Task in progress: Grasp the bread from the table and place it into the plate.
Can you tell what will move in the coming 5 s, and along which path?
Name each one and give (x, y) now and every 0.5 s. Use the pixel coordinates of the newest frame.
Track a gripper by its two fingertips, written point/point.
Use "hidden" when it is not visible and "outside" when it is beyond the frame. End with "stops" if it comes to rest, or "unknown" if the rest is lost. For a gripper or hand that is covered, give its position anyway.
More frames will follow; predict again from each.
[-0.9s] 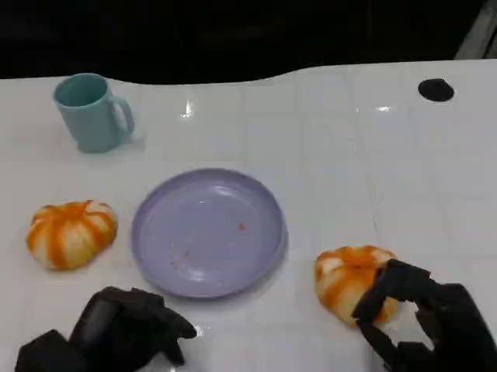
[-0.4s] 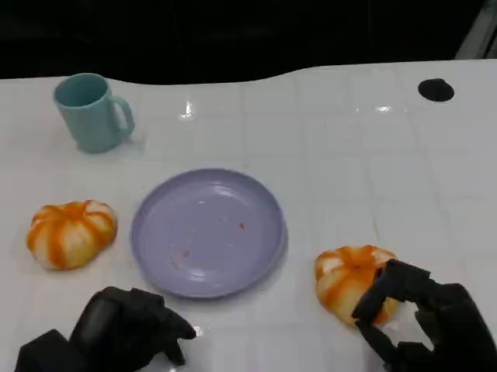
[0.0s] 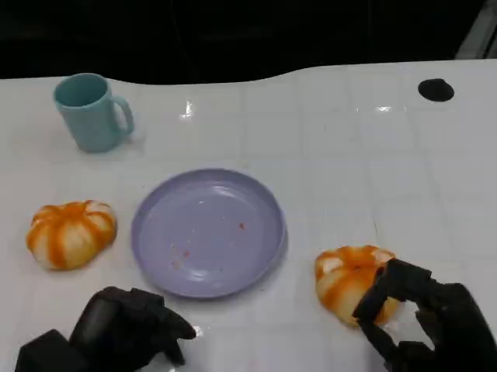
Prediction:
orange-striped bread bun: (359, 285) (359, 285) (359, 285) (359, 285) (356, 283) (350, 278) (338, 262) (301, 242) (248, 222) (223, 221) (213, 231)
right gripper: (360, 322)/(356, 315) (353, 328)/(326, 277) (374, 336)/(328, 256) (382, 335)/(330, 250) (376, 329)/(328, 252) (359, 313)/(328, 255) (344, 292)/(325, 243) (306, 273)/(290, 222) (253, 255)/(235, 201) (236, 255)/(207, 194) (242, 263)/(209, 196)

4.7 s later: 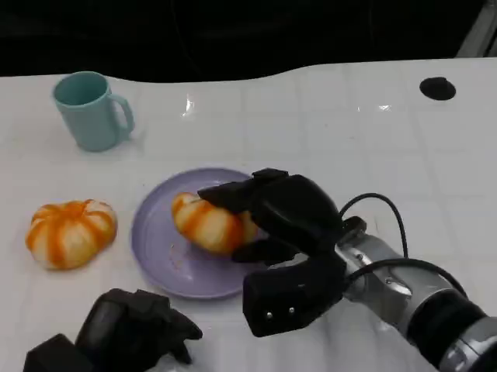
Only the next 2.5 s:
orange-striped bread bun: (215, 222) (211, 237) (207, 252) stops
right gripper: (232, 257)/(198, 193) (248, 268)/(217, 198) (263, 279)/(235, 202) (301, 296)/(282, 244) (345, 319)/(338, 304) (359, 331)/(356, 325)

